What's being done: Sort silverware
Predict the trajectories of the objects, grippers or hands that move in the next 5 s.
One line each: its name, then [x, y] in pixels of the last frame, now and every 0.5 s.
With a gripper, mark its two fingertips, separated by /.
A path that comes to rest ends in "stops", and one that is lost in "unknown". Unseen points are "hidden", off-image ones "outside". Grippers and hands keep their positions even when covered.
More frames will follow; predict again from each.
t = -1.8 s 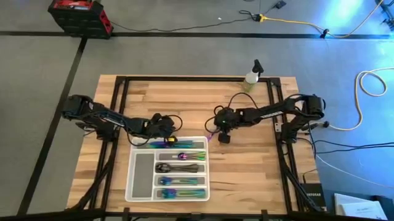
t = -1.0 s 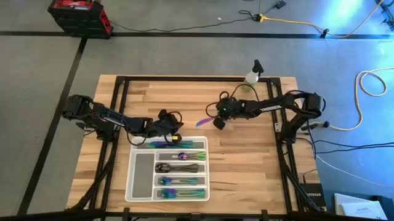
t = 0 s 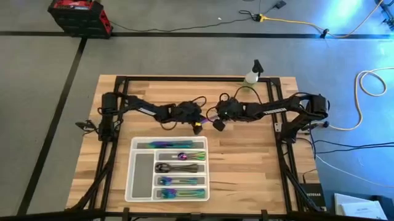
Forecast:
iridescent knife: [217, 117] [216, 117] [216, 116] [215, 115] [215, 114] [214, 114] [211, 114] [204, 117] [201, 121] [199, 124] [197, 126]
left gripper: [203, 123]/[206, 118] [202, 121]/[203, 117] [200, 120]/[201, 117] [200, 117]/[200, 115] [201, 114]/[201, 112] [200, 115]/[200, 113] [198, 114]/[199, 112] [192, 118]/[192, 116] [190, 120]/[191, 119] [187, 122]/[188, 120] [185, 124]/[185, 122]
right gripper: [220, 118]/[219, 115] [220, 117]/[219, 115] [220, 117]/[219, 114] [221, 116]/[220, 114] [224, 115]/[223, 113] [224, 115]/[224, 113] [221, 115]/[221, 112] [221, 120]/[221, 118] [218, 125]/[221, 117] [217, 130]/[219, 119] [216, 133]/[218, 123]

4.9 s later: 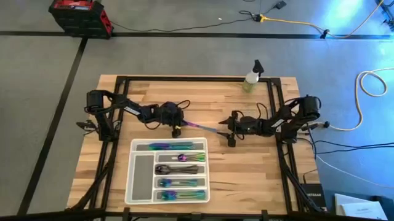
iridescent knife: [197, 126] [198, 126] [198, 126] [199, 126] [199, 127] [199, 127] [201, 123] [203, 120] [185, 133] [171, 144] [170, 145]
left gripper: [185, 124]/[185, 122] [185, 124]/[186, 122] [186, 124]/[186, 122] [186, 124]/[187, 122] [186, 124]/[187, 122] [186, 124]/[187, 122] [186, 123]/[187, 122] [187, 123]/[187, 122] [175, 131]/[176, 129] [166, 137]/[166, 135] [164, 137]/[164, 135]
right gripper: [216, 133]/[218, 123] [214, 133]/[216, 123] [212, 133]/[214, 124] [210, 133]/[213, 125] [211, 133]/[213, 127] [211, 133]/[212, 129] [211, 129]/[213, 126] [211, 125]/[213, 122] [194, 136]/[195, 133] [180, 145]/[180, 141] [183, 145]/[183, 140]

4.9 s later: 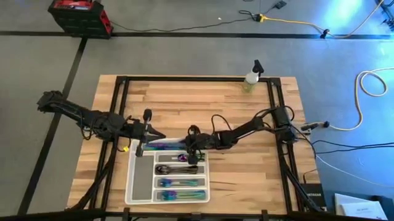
left gripper: [166, 138]/[166, 136] [157, 134]/[157, 132] [148, 130]/[149, 129] [146, 129]/[147, 127] [149, 129]/[149, 127] [152, 128]/[152, 127] stops
right gripper: [178, 147]/[179, 142] [203, 139]/[203, 133] [227, 131]/[227, 124] [238, 129]/[237, 121] [239, 130]/[239, 123] stops

